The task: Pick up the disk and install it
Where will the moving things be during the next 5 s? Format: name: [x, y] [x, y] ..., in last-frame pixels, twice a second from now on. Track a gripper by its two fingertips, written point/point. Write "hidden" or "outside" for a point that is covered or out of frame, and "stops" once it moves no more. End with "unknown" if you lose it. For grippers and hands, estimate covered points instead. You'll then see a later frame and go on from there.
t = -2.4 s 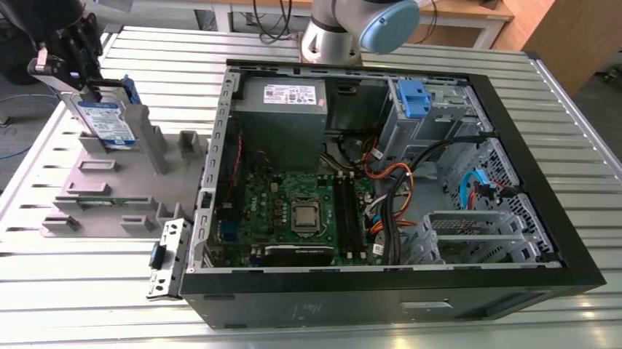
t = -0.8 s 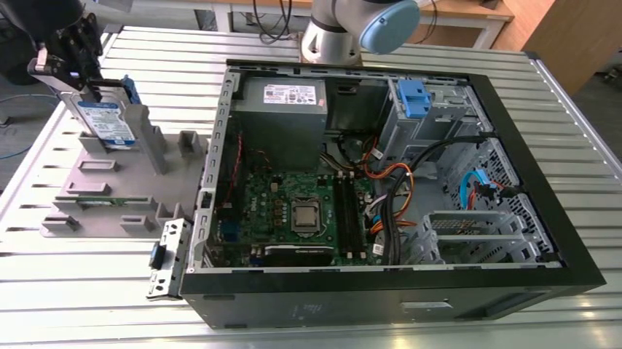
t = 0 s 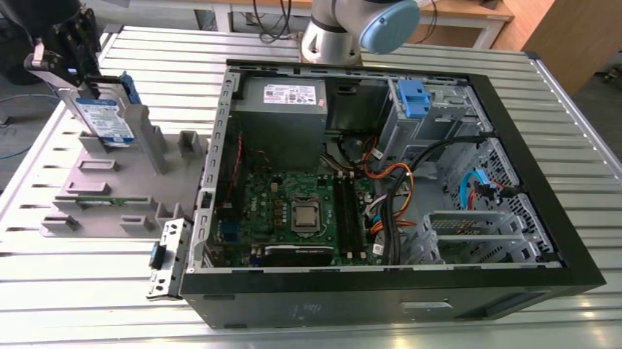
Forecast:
hard disk in blue caddy: [105, 113] [101, 107] [97, 101] [96, 98] [95, 96] [95, 95] [94, 95] [88, 84] [82, 74] [74, 59] [67, 44]
black robot gripper: [89, 97]/[95, 88] [85, 89]/[91, 80] [81, 81]/[87, 73] [79, 78]/[85, 70] [78, 76]/[83, 68] [77, 75]/[83, 67] [77, 75]/[83, 66] [69, 62]/[75, 53] [61, 50]/[67, 42] [51, 33]/[57, 25] [41, 16]/[47, 10]

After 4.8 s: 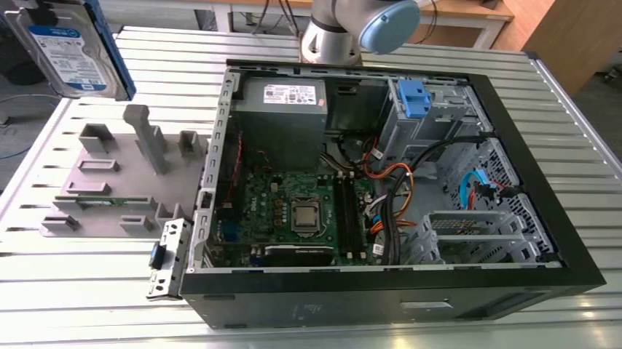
hard disk in blue caddy: [70, 50] [62, 35] [54, 21] [49, 12] [49, 11] [50, 11] [53, 11] [61, 11] [71, 11] [82, 12] [92, 12]
black robot gripper: [46, 23]/[52, 15] [35, 6]/[41, 2] outside outside outside outside outside outside outside outside outside

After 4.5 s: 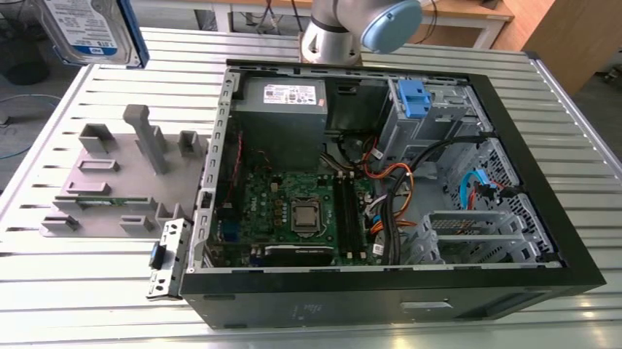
hard disk in blue caddy: [82, 12] [92, 12] [103, 12] [117, 13] [130, 13] [143, 13] [153, 14] [165, 14] [178, 14] [188, 15] [200, 15]

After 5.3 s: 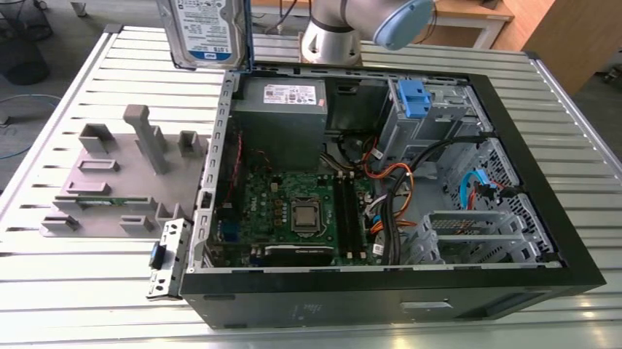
hard disk in blue caddy: [206, 15] [217, 15] [227, 15] [237, 15] [243, 16] [247, 17] stops

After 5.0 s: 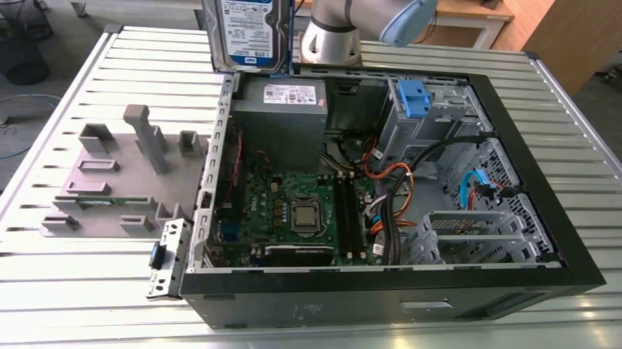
hard disk in blue caddy: [248, 19] [248, 21] [248, 23] [249, 24] [249, 24] [249, 24] [250, 24] [257, 25] [263, 25] [271, 25] [282, 26]

